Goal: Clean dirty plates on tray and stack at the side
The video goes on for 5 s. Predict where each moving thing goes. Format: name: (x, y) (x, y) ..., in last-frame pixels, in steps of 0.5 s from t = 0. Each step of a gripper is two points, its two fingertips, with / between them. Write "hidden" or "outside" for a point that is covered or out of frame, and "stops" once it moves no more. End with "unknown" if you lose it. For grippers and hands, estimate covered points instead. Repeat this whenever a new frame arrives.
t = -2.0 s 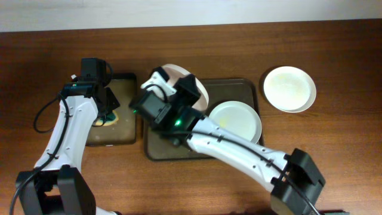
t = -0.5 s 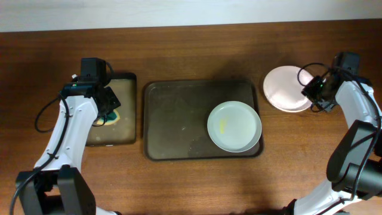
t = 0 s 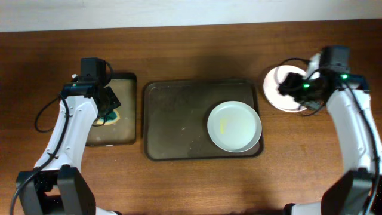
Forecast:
pale blue plate: (235, 127) (232, 127) (230, 127) (227, 127) (219, 127) (201, 127) (194, 127) stops
green and yellow sponge: (107, 111) (107, 111) (107, 111) (109, 111) (126, 109) (162, 110) (186, 122) (192, 126) (192, 124) (191, 121) (170, 116)
robot's left gripper: (103, 109)/(103, 109) (103, 110)/(104, 109) (103, 110)/(104, 109) (104, 109)/(104, 109) (119, 105)/(119, 105) (167, 107)/(168, 107) (188, 124)/(188, 124) (188, 127)/(188, 127) (168, 118)/(168, 118) (193, 118)/(193, 118) (167, 121)/(167, 121)
robot's right gripper: (274, 90)/(293, 98) (249, 116)/(263, 115) (253, 124)/(260, 124) (249, 125)/(256, 125) (244, 130)/(246, 130) (220, 126)/(220, 126) (218, 125)/(219, 125) (218, 125)/(219, 125) (216, 125)/(217, 125) (218, 125)/(218, 125) (215, 126)/(215, 126)

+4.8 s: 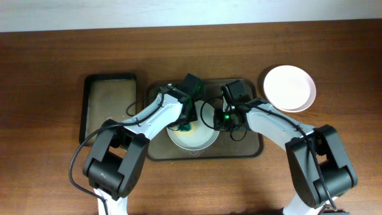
pale blue plate: (193, 125) (191, 127) (202, 112) (201, 102) (200, 93) (206, 93) (270, 70) (294, 75) (289, 88) stops
green and yellow sponge: (185, 120) (148, 110) (117, 106) (116, 107) (114, 108) (114, 109) (115, 109) (115, 109) (115, 106) (116, 105) (115, 109)
robot's left gripper: (180, 119)/(180, 119) (146, 107)/(146, 107) (114, 104)/(114, 104) (110, 105)/(110, 105) (110, 106)/(110, 106) (111, 108)/(111, 108) (111, 108)/(111, 107) (111, 107)/(111, 106) (110, 102)/(110, 102) (106, 110)/(122, 101) (92, 105)/(119, 88)
robot's right gripper: (219, 125)/(219, 125) (217, 127)/(217, 127) (228, 106)/(229, 106) (226, 83)/(226, 83) (209, 77)/(209, 77) (223, 78)/(223, 78) (301, 71)/(301, 71) (315, 86)/(317, 88) (297, 86)/(314, 96) (261, 74)/(283, 78) (285, 102)/(315, 106)

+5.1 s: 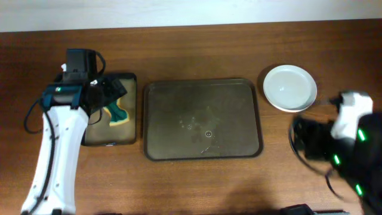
robot's left gripper: (90, 106)/(118, 89) (92, 112)/(120, 94) (92, 112)/(120, 94) (92, 112)/(120, 94) (92, 112)/(120, 94) (92, 112)/(120, 94) (92, 112)/(120, 94) (92, 112)/(120, 94) (91, 120)/(119, 102) (94, 130)/(125, 119) (101, 133)/(131, 131)
robot's right gripper: (294, 121)/(327, 124) (313, 183)/(355, 185) (313, 186)/(356, 189) (295, 149)/(332, 151) (277, 130)/(310, 129) (269, 129)/(300, 127) stops

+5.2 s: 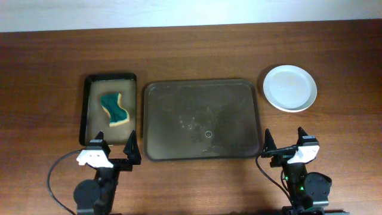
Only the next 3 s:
robot's left gripper: (103, 132)/(133, 131) (102, 134)/(134, 135) (93, 137)/(127, 136) (88, 139)/(121, 134) stops

